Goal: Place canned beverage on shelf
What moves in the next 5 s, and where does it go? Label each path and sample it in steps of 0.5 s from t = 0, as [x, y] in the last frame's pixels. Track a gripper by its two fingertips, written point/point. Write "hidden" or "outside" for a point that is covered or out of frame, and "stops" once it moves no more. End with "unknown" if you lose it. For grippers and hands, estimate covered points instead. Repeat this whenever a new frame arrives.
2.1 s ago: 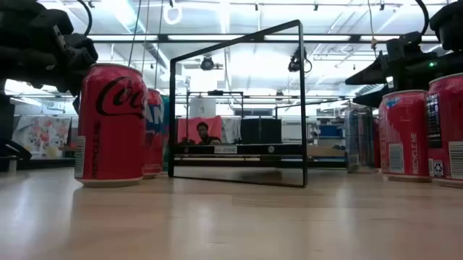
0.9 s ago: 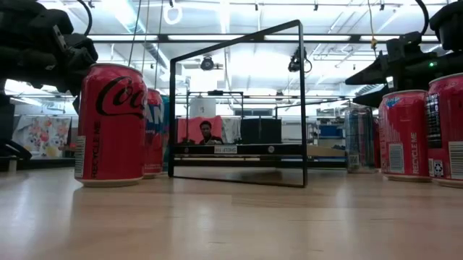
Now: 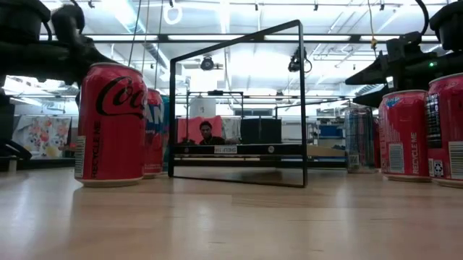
robot's left gripper: [132, 73]/[132, 73] [134, 77]/[134, 77] [132, 54]/[132, 53] [123, 46]/[123, 46] [132, 44]/[133, 35] [140, 22]/[140, 8] stops
robot's right gripper: [344, 85]/[352, 103] [344, 83]/[352, 102] [350, 42]/[354, 69] [339, 38]/[345, 64] [336, 72]/[356, 81] [349, 98]/[349, 102] [354, 99]/[344, 104] [363, 117]/[348, 119] [369, 121]/[354, 123] [377, 118]/[351, 122] [379, 117]/[351, 122]

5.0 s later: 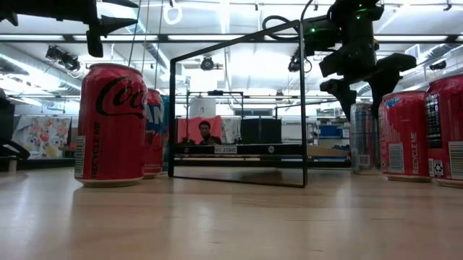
slim silver and blue can: [365, 139] [365, 139] [364, 139] [362, 139] [360, 139] [364, 138] [365, 138] [365, 138] [365, 138] [357, 127] [339, 100]
robot's right gripper: [379, 117]/[351, 122] [349, 91]/[352, 98] [355, 104]/[378, 106] [345, 118]/[371, 120] [364, 124]/[369, 127] [379, 123]/[361, 127] [389, 120]/[375, 127] [350, 122]/[364, 128] [358, 133]/[372, 138] [358, 118]/[363, 124] [346, 96]/[335, 101]

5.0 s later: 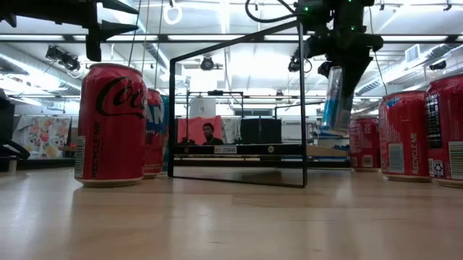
slim silver and blue can: [339, 100] [318, 109] [298, 117] [286, 122] stops
robot's left gripper: [140, 28]/[141, 14] [140, 27]/[141, 14] [140, 28]/[141, 14] [140, 28]/[141, 14] [140, 28]/[141, 14] [144, 26]/[145, 11] [157, 50]/[156, 31] [164, 68]/[159, 46] [159, 88]/[153, 73] [161, 91]/[155, 78] [171, 104]/[160, 92]
robot's right gripper: [346, 96]/[335, 101] [316, 107]/[315, 113] [296, 113]/[300, 116] [282, 118]/[287, 122] [285, 117]/[290, 122] [285, 107]/[290, 110] [281, 92]/[287, 94] [285, 74]/[290, 78] [285, 86]/[286, 90] [286, 88]/[288, 91] [282, 85]/[284, 89]

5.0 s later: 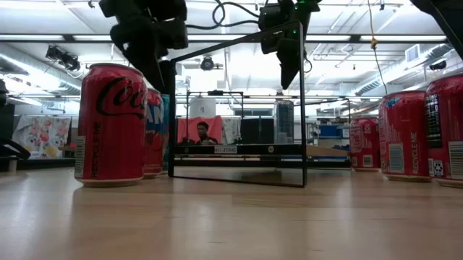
slim silver and blue can: [155, 134] [128, 149] [117, 158] [118, 158] [119, 158] [120, 158] [120, 157] [134, 128] [151, 90] [169, 53] [194, 43]
robot's left gripper: [171, 104]/[160, 92] [166, 108]/[151, 97] [135, 86]/[129, 64] [96, 96]/[95, 79] [96, 136]/[103, 127] [101, 158]/[112, 150] [97, 176]/[104, 174] [90, 159]/[94, 153] [118, 96]/[122, 87] [159, 65]/[167, 65] [185, 52]/[193, 61]
robot's right gripper: [282, 85]/[284, 89] [282, 85]/[285, 89] [282, 85]/[284, 89] [276, 83]/[278, 87] [275, 82]/[277, 86] [274, 82]/[276, 86] [274, 81]/[276, 86] [271, 81]/[273, 85] [260, 67]/[264, 79] [228, 30]/[235, 53] [214, 16]/[222, 43]

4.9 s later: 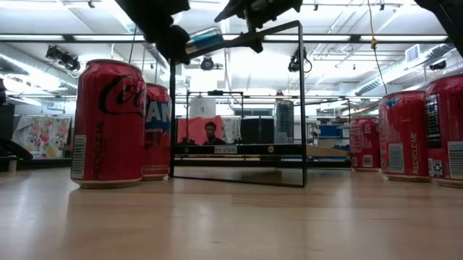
slim silver and blue can: [192, 45] [202, 38] [209, 31] [211, 32] [216, 37] [250, 64] [280, 84] [285, 97] [290, 111] [292, 117] [292, 117]
robot's left gripper: [182, 53]/[189, 61] [188, 46]/[198, 54] [196, 40]/[206, 49] [198, 39]/[207, 47] [206, 39]/[221, 42] [212, 42]/[222, 27] [213, 48]/[219, 22] [212, 49]/[218, 24] [209, 53]/[216, 29] [208, 55]/[215, 32] [199, 57]/[206, 34]
robot's right gripper: [215, 19]/[224, 44] [211, 13]/[220, 41] [206, 12]/[213, 34] [208, 16]/[214, 35] [213, 22]/[218, 39] [244, 48]/[244, 61] [285, 75]/[275, 82] [299, 98]/[281, 103] [296, 108]/[279, 111] [292, 103]/[273, 108] [287, 72]/[289, 82]

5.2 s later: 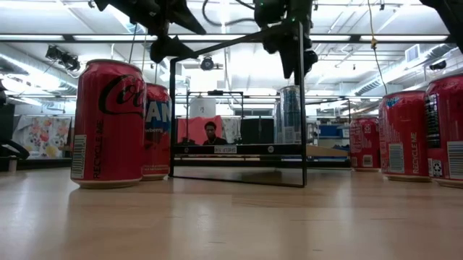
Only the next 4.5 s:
slim silver and blue can: [292, 117] [292, 117] [305, 137] [309, 138] [306, 138] [307, 138] [308, 137] [338, 138] stops
robot's right gripper: [287, 79]/[298, 86] [283, 85]/[296, 91] [285, 97]/[298, 103] [299, 98]/[305, 103] [312, 114]/[297, 117] [310, 134]/[293, 132] [307, 138]/[288, 138] [315, 123]/[299, 127] [335, 111]/[333, 115] [315, 101]/[329, 102]

